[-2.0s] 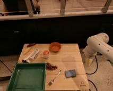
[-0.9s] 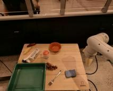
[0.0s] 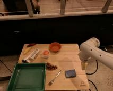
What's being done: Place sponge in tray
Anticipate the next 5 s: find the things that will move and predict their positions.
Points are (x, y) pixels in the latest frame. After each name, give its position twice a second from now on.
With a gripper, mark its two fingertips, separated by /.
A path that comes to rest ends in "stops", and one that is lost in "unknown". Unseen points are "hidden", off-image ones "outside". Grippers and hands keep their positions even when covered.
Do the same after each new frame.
robot's right gripper: (83, 69)/(79, 56) (81, 72)/(76, 60) (79, 74)/(73, 62) (78, 76)/(71, 64) (77, 77)/(71, 66) (77, 78)/(70, 67) (76, 79)/(69, 67) (76, 79)/(69, 68) (76, 79)/(69, 69) (75, 79)/(69, 69) (75, 79)/(69, 70)

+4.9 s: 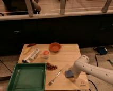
blue sponge: (71, 74) (70, 75) (71, 75) (72, 76) (73, 76) (73, 75) (72, 74) (71, 74) (70, 74) (69, 74) (66, 73)
robot's right gripper: (75, 79)/(69, 70) (75, 79)/(69, 71) (73, 77)/(71, 74) (73, 77)/(72, 75) (74, 76)/(73, 74) (74, 75)/(73, 73) (74, 74)/(73, 72) (73, 74)/(71, 72) (72, 74)/(70, 72) (70, 73)/(69, 71) (68, 72)/(67, 71)

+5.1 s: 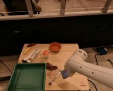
blue sponge: (66, 73) (63, 72) (60, 71) (55, 70) (51, 69) (47, 69) (42, 69) (40, 70) (38, 70) (36, 71) (35, 72)
robot's right gripper: (68, 72)/(67, 70) (65, 71)/(64, 69) (61, 70)/(61, 68) (57, 68)/(56, 67) (53, 67)/(52, 66) (49, 67)/(48, 66) (44, 67)/(43, 66) (41, 67)/(40, 66) (39, 68)/(38, 67) (37, 68)/(36, 67) (36, 69)/(34, 69)

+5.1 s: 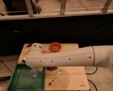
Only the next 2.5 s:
blue sponge: (35, 72) (32, 73) (31, 74) (30, 75) (29, 76) (29, 77)
robot's right gripper: (35, 69)/(34, 69) (33, 71)/(32, 70) (31, 71)/(30, 71) (30, 73)/(29, 73) (29, 74)/(27, 74) (30, 75)/(25, 74)

